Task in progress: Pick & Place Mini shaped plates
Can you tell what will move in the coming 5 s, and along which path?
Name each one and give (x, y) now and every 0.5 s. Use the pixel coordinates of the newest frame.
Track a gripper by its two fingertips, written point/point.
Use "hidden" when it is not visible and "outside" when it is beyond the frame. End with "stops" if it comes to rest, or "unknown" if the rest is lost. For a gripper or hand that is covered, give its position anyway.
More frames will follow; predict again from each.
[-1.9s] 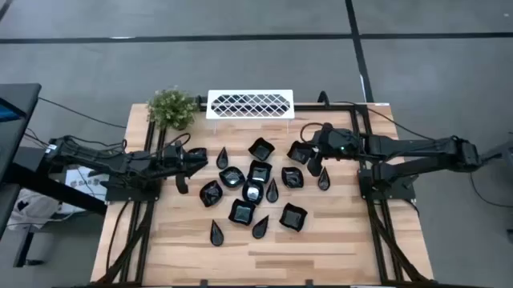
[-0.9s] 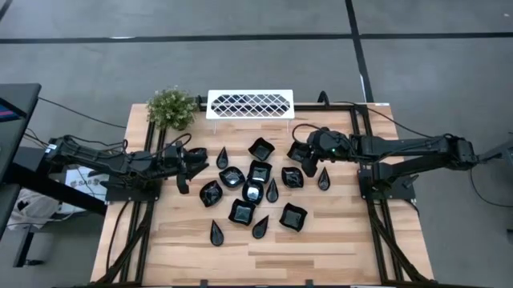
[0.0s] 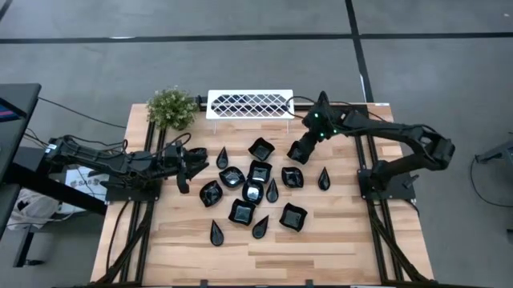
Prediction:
robot's right gripper: (299, 139)/(302, 136) (300, 143)/(302, 139) (300, 144)/(304, 138) (302, 151)/(306, 143) (303, 152)/(307, 146) (303, 152)/(306, 147) (304, 151)/(305, 148) (306, 152)/(306, 152) (303, 149)/(303, 149) (306, 151)/(306, 151) (296, 147)/(296, 147)

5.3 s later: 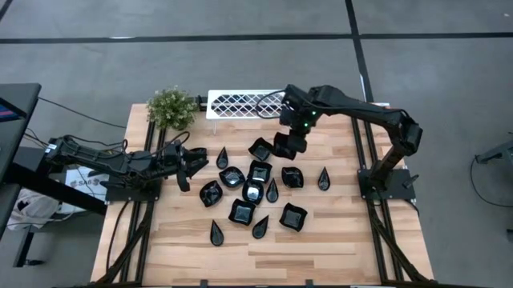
black square mini plate: (285, 146) (277, 130) (274, 102) (279, 98) (279, 103) stops
robot's right gripper: (289, 140)/(289, 140) (282, 123)/(282, 123) (281, 99)/(281, 99) (286, 97)/(287, 97) (285, 98)/(288, 96) (289, 89)/(291, 87) (303, 94)/(305, 91) (308, 121)/(308, 118) (302, 140)/(303, 137) (297, 173)/(298, 170) (300, 204)/(300, 201)

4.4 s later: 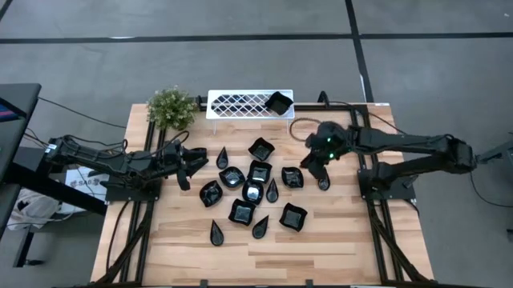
robot's right gripper: (299, 167)/(299, 164) (299, 201)/(299, 198) (297, 205)/(298, 202) (291, 215)/(293, 206) (290, 214)/(292, 206) (288, 211)/(290, 205) (292, 207)/(294, 201) (295, 207)/(296, 201) (294, 208)/(295, 203) (295, 207)/(295, 205) (293, 210)/(293, 210)

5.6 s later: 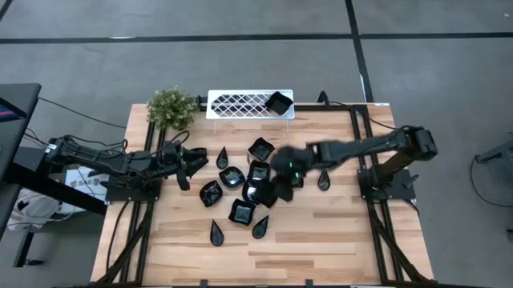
black square mini plate: (266, 194) (266, 110) (278, 89) (280, 95) (280, 102) stops
robot's left gripper: (206, 154)/(208, 160) (204, 148)/(206, 153) (201, 142)/(204, 147) (201, 142)/(204, 146) (201, 142)/(204, 146) (201, 142)/(204, 146) (203, 146)/(205, 150) (208, 157)/(208, 163) (208, 159)/(209, 165) (212, 163)/(213, 169) (214, 166)/(215, 172)
robot's right gripper: (269, 181)/(269, 181) (270, 95)/(270, 95) (288, 83)/(288, 83) (287, 86)/(287, 86) (286, 92)/(286, 91) (282, 88)/(283, 85) (269, 99)/(269, 97) (259, 132)/(259, 129) (259, 165)/(260, 160) (255, 176)/(258, 166) (263, 186)/(263, 178)

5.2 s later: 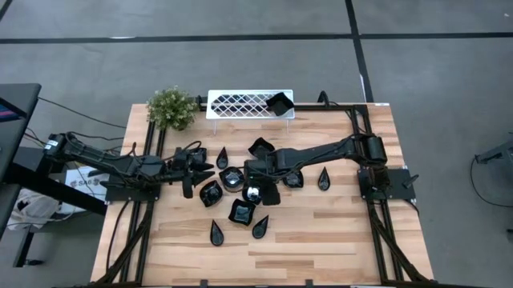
black square mini plate: hidden hidden hidden hidden hidden hidden hidden hidden (256, 171) (257, 152) (261, 128)
robot's right gripper: (263, 188)/(262, 181) (259, 188)/(258, 181) (261, 188)/(261, 181) (261, 185)/(261, 178) (261, 185)/(261, 178) (263, 186)/(263, 180) (265, 183)/(265, 183) (265, 183)/(265, 182) (263, 179)/(263, 179) (261, 158)/(261, 158) (274, 107)/(274, 107)

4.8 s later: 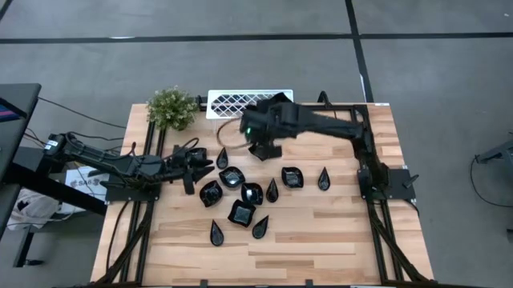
black square mini plate: (258, 133) (266, 122) (274, 111) (280, 104) stops
robot's left gripper: (213, 161)/(214, 167) (209, 151)/(211, 155) (208, 150)/(211, 154) stops
robot's right gripper: (265, 126)/(265, 126) (285, 93)/(285, 93) (282, 98)/(282, 97) (282, 103)/(284, 101) (277, 101)/(278, 97) (282, 85)/(284, 81) (291, 119)/(292, 115) (281, 151)/(280, 147) (267, 157)/(266, 154) (267, 158)/(265, 155) (266, 161)/(264, 158)

